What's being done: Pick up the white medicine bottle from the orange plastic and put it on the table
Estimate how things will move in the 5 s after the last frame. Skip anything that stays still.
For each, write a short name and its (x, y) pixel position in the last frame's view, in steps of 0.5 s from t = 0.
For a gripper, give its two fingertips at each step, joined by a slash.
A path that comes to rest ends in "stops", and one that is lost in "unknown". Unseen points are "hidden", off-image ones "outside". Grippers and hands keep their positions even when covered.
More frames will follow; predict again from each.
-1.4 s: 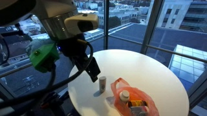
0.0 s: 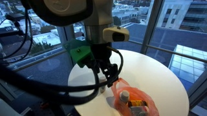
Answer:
white medicine bottle: (124, 98) (124, 98) (124, 98) (124, 98) (124, 98) (124, 98) (124, 97) (125, 95) (128, 88) (126, 73) (114, 63)
gripper: (109, 87)/(98, 74) (121, 100)/(110, 84) (128, 108)/(118, 91) (130, 105)/(120, 90) (131, 100)/(121, 86) (130, 98)/(122, 85) (130, 100)/(123, 89) (129, 96)/(125, 90) (133, 87)/(129, 81) (131, 71)/(127, 66) (117, 61)/(114, 57)

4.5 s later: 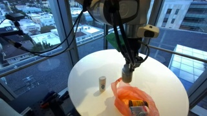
white medicine bottle: (127, 74) (114, 64) (101, 68) (94, 73) (93, 77) (94, 79) stops
gripper: (132, 72)/(128, 67) (118, 61)/(115, 57) (103, 65)/(100, 61) (96, 70)/(93, 67) (96, 75)/(93, 71) (97, 77)/(94, 74) (98, 78)/(95, 74) (100, 75)/(94, 68) (99, 71)/(92, 64) (98, 62)/(88, 56) (97, 55)/(86, 50)

